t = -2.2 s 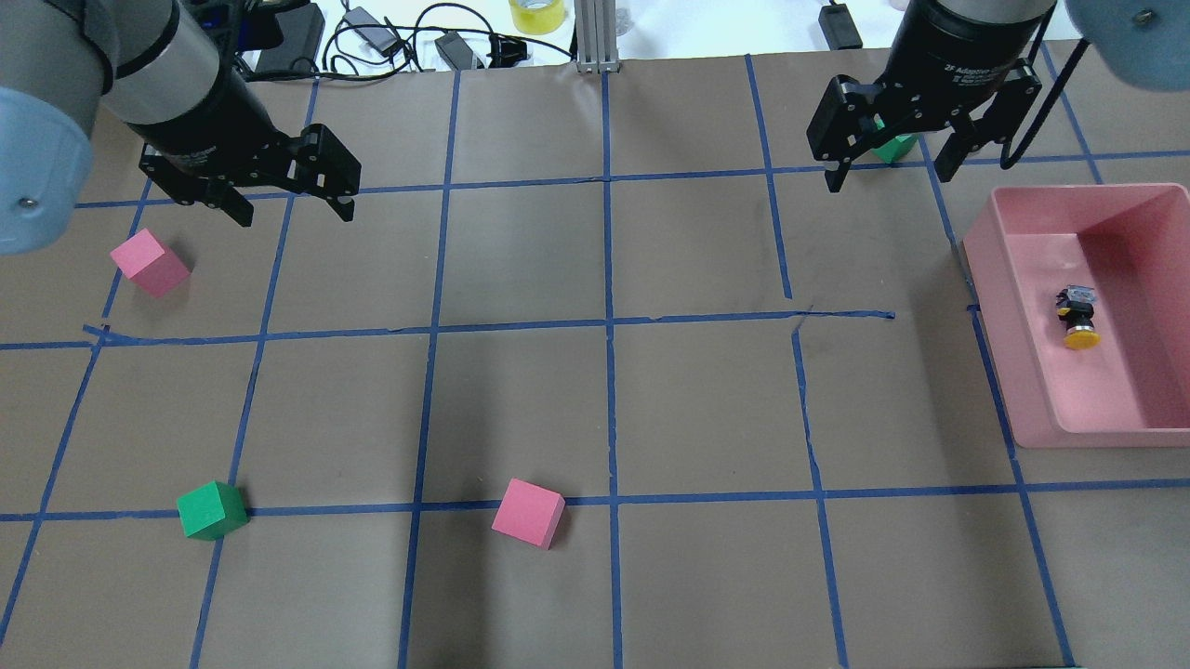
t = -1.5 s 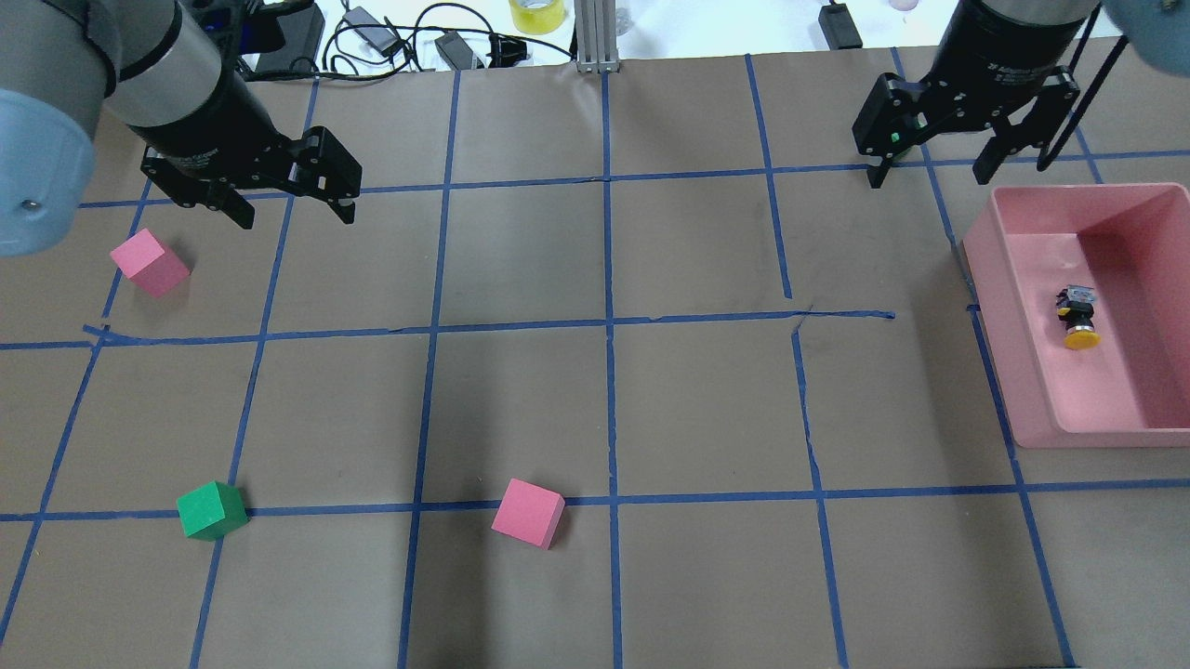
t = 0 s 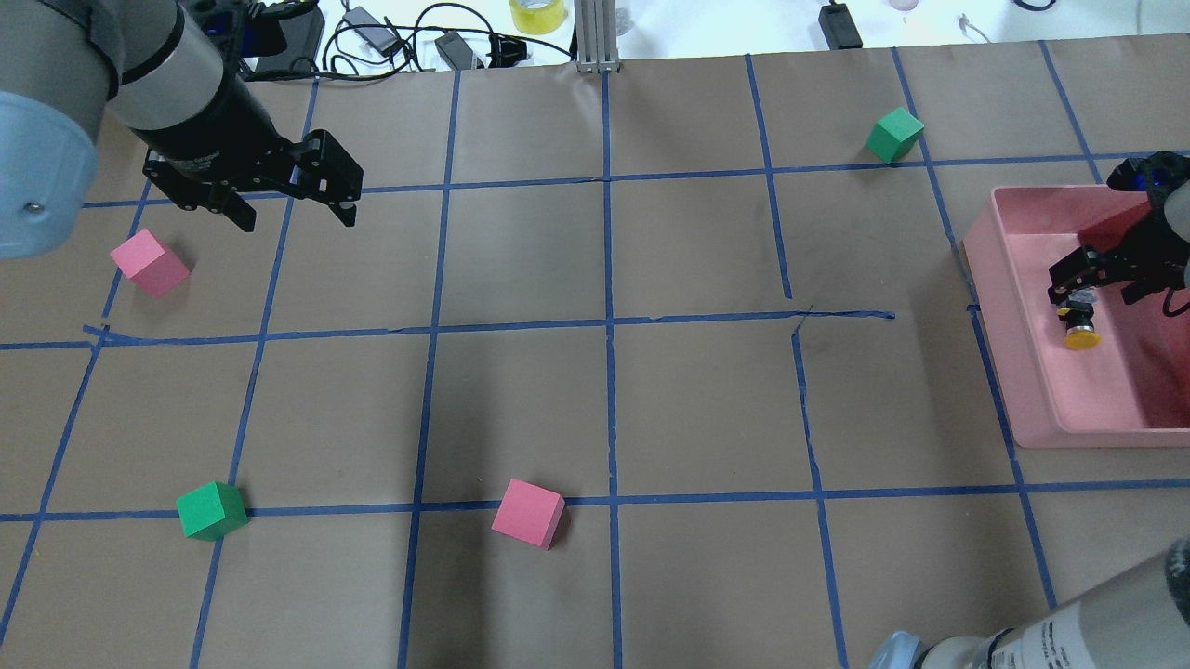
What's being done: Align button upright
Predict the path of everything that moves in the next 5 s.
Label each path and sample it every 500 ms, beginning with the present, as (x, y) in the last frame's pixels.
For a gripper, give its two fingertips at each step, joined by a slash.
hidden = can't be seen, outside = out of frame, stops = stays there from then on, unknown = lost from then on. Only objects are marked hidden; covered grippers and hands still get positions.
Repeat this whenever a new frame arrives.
yellow-capped black push button: (1077, 316) (1077, 316) (1077, 316) (1078, 318) (1087, 302) (1090, 248) (1009, 202) (822, 195) (720, 245) (619, 295) (580, 320)
robot's left gripper: (255, 224)/(348, 218) (256, 226)/(349, 220) (258, 224)/(350, 218) (261, 230)/(352, 228) (256, 225)/(348, 224) (260, 229)/(351, 227) (268, 233)/(356, 231) (272, 239)/(360, 237) (273, 240)/(361, 238) (277, 239)/(364, 237) (288, 234)/(374, 231)
robot's right gripper: (1056, 295)/(1125, 296) (1042, 307)/(1110, 308) (1033, 319)/(1099, 318) (1035, 323)/(1094, 319) (1061, 306)/(1093, 304) (1073, 253)/(1109, 248) (995, 204)/(1031, 197) (792, 201)/(827, 195) (625, 264)/(658, 255) (566, 313)/(596, 303) (566, 328)/(595, 318)

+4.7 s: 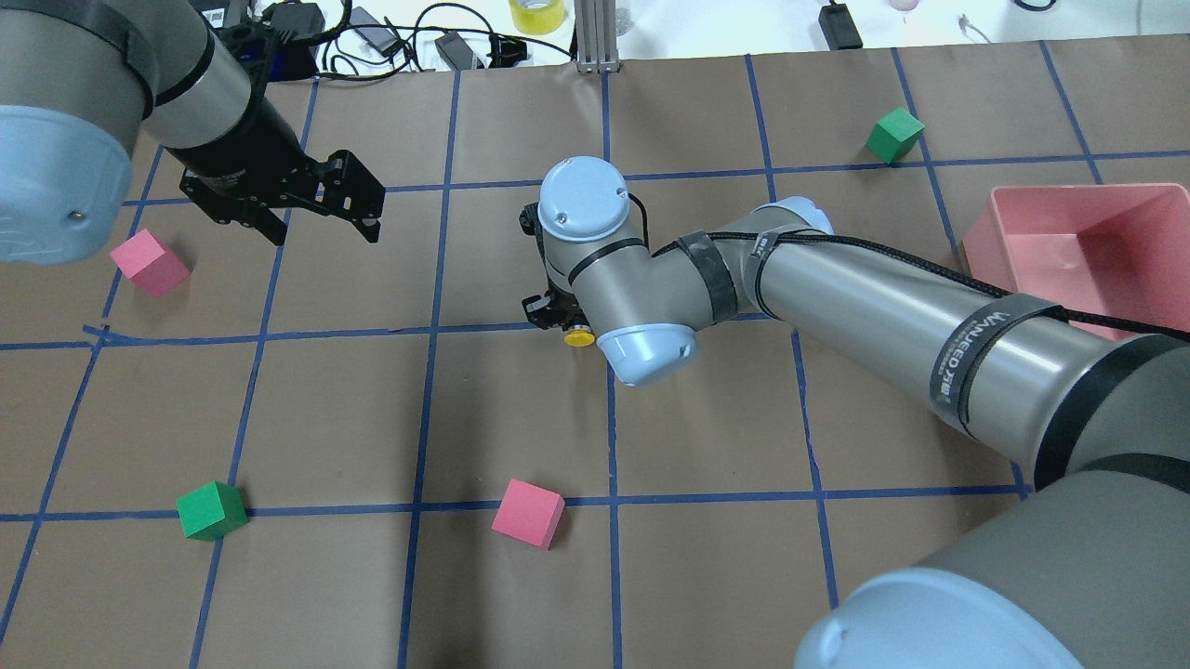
yellow-capped black push button: (576, 316) (582, 323) (587, 329) (591, 334) (591, 334) (591, 334) (591, 334) (591, 334) (591, 334) (591, 334) hidden
robot's left gripper: (285, 238)/(372, 234) (288, 233)/(374, 229) (290, 232)/(375, 227) (290, 233)/(375, 228) (291, 242)/(376, 237) (292, 250)/(376, 245) (293, 234)/(377, 230) (315, 251)/(396, 243) (422, 274)/(497, 265) (488, 311)/(558, 299) (525, 324)/(592, 313)
robot's right gripper: (565, 322)/(594, 313) (569, 331)/(597, 320) (580, 344)/(607, 331) (567, 328)/(626, 302) (653, 265)/(721, 247) (742, 216)/(822, 205) (761, 188)/(847, 178) (779, 185)/(869, 176) stops

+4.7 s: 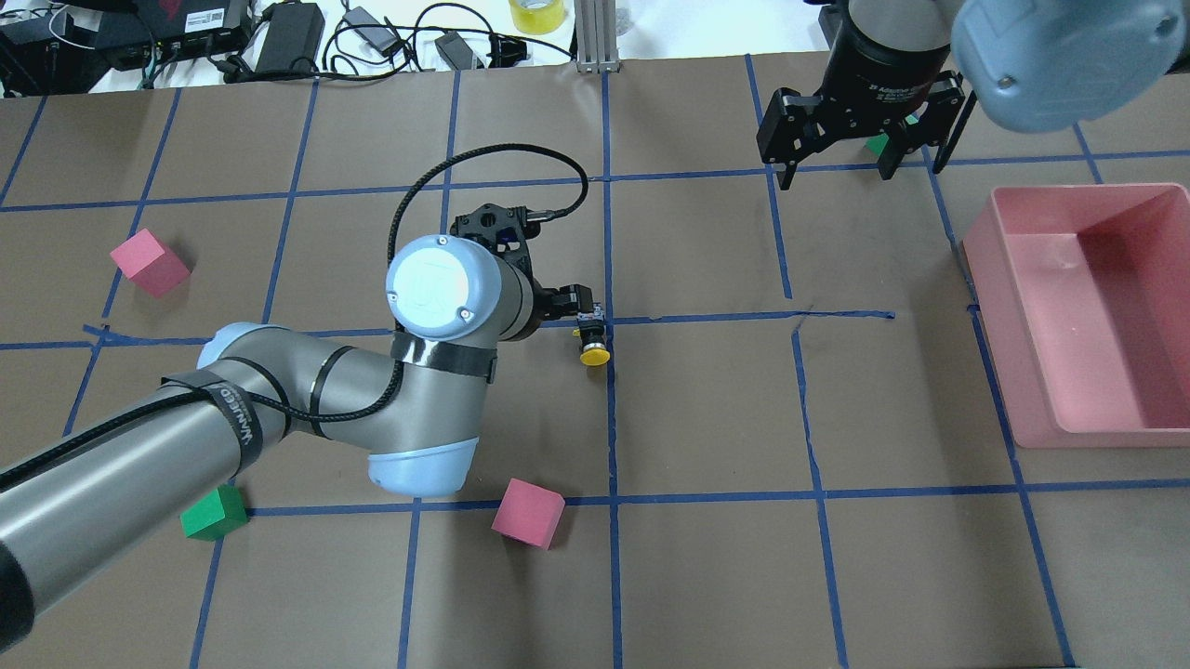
yellow-capped black push button: (591, 334) hidden hidden hidden hidden hidden (605, 323) (622, 332) (626, 348) (616, 361) (617, 364)
robot's left gripper: (502, 317)/(571, 307) (539, 327)/(604, 315) (559, 347)/(621, 335) (571, 357)/(623, 344) (587, 344)/(612, 337) (595, 333)/(618, 321) (599, 342)/(616, 322) (628, 352)/(639, 328) (634, 369)/(643, 345) (623, 378)/(632, 353) (618, 385)/(631, 348)

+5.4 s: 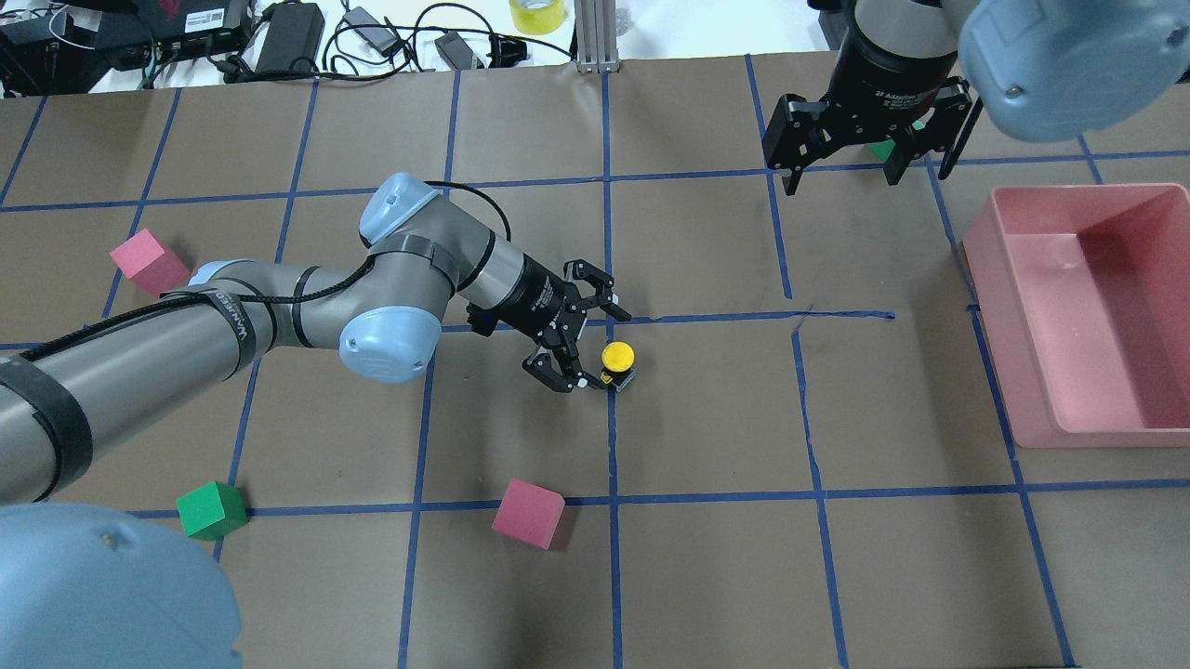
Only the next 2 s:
robot's left gripper: (601, 385)/(624, 322) (573, 325)/(598, 262) (477, 297)/(533, 248) (357, 248)/(438, 228) (240, 221)/(335, 215)
robot's right gripper: (791, 186)/(885, 178) (792, 186)/(886, 177) (792, 185)/(886, 176) (780, 186)/(873, 180) (715, 173)/(803, 182)

